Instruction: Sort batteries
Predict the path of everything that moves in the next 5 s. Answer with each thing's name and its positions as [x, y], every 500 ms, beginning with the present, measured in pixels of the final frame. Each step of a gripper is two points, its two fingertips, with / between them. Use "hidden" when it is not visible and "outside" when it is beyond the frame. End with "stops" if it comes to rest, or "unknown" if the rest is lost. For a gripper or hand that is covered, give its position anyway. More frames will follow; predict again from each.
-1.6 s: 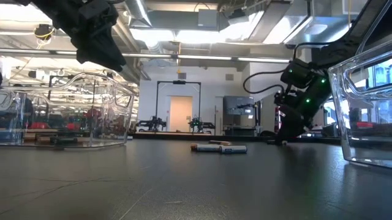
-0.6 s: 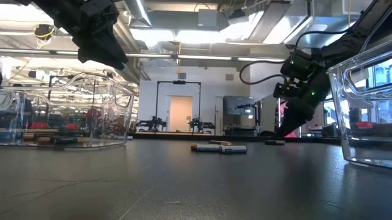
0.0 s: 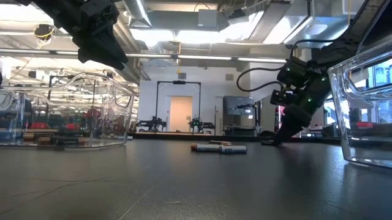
black and copper battery: [270, 143] [233, 92] [203, 48] [200, 34] [197, 20] [197, 20] [157, 45] [77, 99] [43, 131] [44, 139] [46, 140]
left gripper: [123, 69]/[127, 61] [141, 53]/[143, 44] [160, 38]/[161, 29] [180, 26]/[181, 19] [201, 15]/[202, 9] [201, 16]/[202, 11] [156, 43]/[157, 40] [76, 99]/[79, 98] [40, 131]/[47, 131] [50, 122]/[60, 117] [92, 81]/[97, 71]
right gripper: [274, 145]/[273, 143] [236, 96]/[235, 93] [204, 53]/[204, 50] [200, 40]/[200, 36] [196, 26]/[196, 22] [196, 27]/[196, 22] [202, 59]/[200, 54] [200, 56]/[198, 50] [201, 56]/[199, 50] [207, 67]/[206, 63] [249, 111]/[246, 107]

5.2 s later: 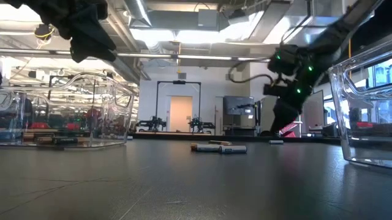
silver battery: [276, 142] [261, 131] [246, 121] hidden hidden hidden hidden hidden hidden hidden hidden
left gripper: [113, 61]/[115, 48] [122, 53]/[123, 41] [131, 46]/[130, 34] [148, 50]/[148, 38] [165, 53]/[165, 43] [176, 55]/[175, 45] [175, 54]/[175, 44] [174, 53]/[174, 43] [174, 55]/[174, 46] [173, 58]/[174, 50] [172, 62]/[174, 55]
right gripper: [274, 135]/[271, 131] [260, 129]/[258, 126] [247, 123]/[245, 120] outside outside outside outside outside outside outside [225, 145]/[222, 142]

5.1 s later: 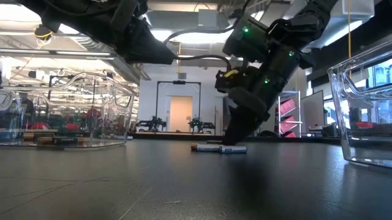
black and copper battery: [47, 140] [47, 140] [47, 140] [47, 140] [47, 140] [47, 140] [47, 140] [43, 139] [24, 137] [29, 137] [34, 137]
black and copper battery: [218, 142] [192, 87] [186, 56] [186, 55] [166, 62] [106, 85] [28, 116] [7, 119] [6, 116] hidden hidden
clear plastic bin: [65, 112] [65, 112] [65, 112] [65, 112] [65, 112] [65, 112] [65, 112] [64, 110] [65, 97] [65, 103] [65, 109]
left gripper: [172, 63]/[174, 56] [168, 69]/[170, 61] [180, 52]/[182, 44] [184, 53]/[186, 47] [165, 59]/[167, 55] [106, 81]/[110, 79] [31, 111]/[35, 112] [12, 116]/[17, 119] [13, 117]/[23, 125] [42, 101]/[49, 104] [70, 84]/[75, 84]
right gripper: [225, 145]/[222, 142] [199, 94]/[197, 90] [192, 65]/[190, 60] [191, 63]/[188, 58] [197, 77]/[194, 72] [201, 85]/[198, 82] [200, 84]/[197, 80] [202, 87]/[199, 84] [202, 87]/[199, 84] [190, 89]/[188, 83] [179, 91]/[177, 83]

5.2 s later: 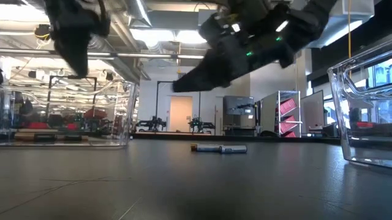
black and copper battery: [36, 137] [36, 137] [37, 136] [39, 136] [41, 135] [44, 135] [45, 135] stops
silver battery: [233, 149] [233, 149] [233, 149] [233, 149] [233, 149] [233, 149] [233, 149] [233, 149] [233, 149] [235, 149] [245, 150]
clear plastic bin: [366, 106] [366, 106] [366, 106] [366, 106] [366, 106] [366, 106] [366, 106] [366, 106] [368, 106] [375, 106] [375, 106]
left gripper: [81, 77]/[85, 76] [53, 74]/[58, 74] [24, 70]/[30, 73] [24, 69]/[29, 72] [64, 71]/[69, 71] [105, 74]/[108, 70] [117, 59]/[119, 51] [122, 40]/[124, 28] [127, 26]/[128, 10] [129, 31]/[129, 16] [129, 31]/[129, 16]
right gripper: [174, 92]/[173, 83] [163, 95]/[161, 88] [152, 98]/[150, 93] [159, 102]/[156, 97] [192, 106]/[189, 101] [225, 110]/[221, 104] [230, 120]/[226, 114] [227, 130]/[223, 124] [229, 140]/[223, 135] [245, 147]/[233, 144] [247, 148]/[235, 143]

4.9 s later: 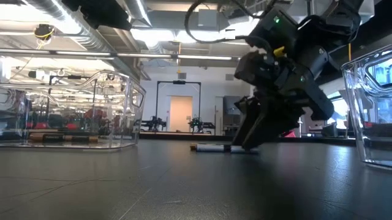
left gripper: [129, 31]/[129, 16] [129, 31]/[129, 16] [129, 31]/[129, 16] [129, 31]/[129, 16] [129, 31]/[129, 16] [132, 31]/[132, 19] [136, 31]/[136, 22] [138, 33]/[139, 27] [140, 38]/[141, 33] [141, 41]/[142, 36] [141, 41]/[141, 37]
right gripper: [246, 150]/[233, 145] [253, 142]/[242, 138] [259, 135]/[250, 131] [255, 141]/[248, 137] [249, 151]/[243, 146] outside outside outside outside outside [270, 73]/[266, 68]

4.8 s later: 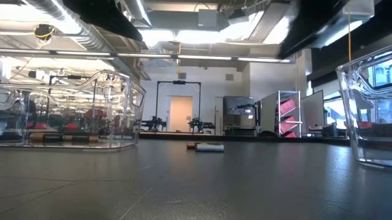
right gripper: [282, 59]/[278, 54] [252, 95]/[248, 90] [222, 131]/[218, 126] [204, 152]/[200, 147] outside outside outside outside [327, 56]/[324, 50] [302, 75]/[298, 70] [260, 107]/[253, 104]

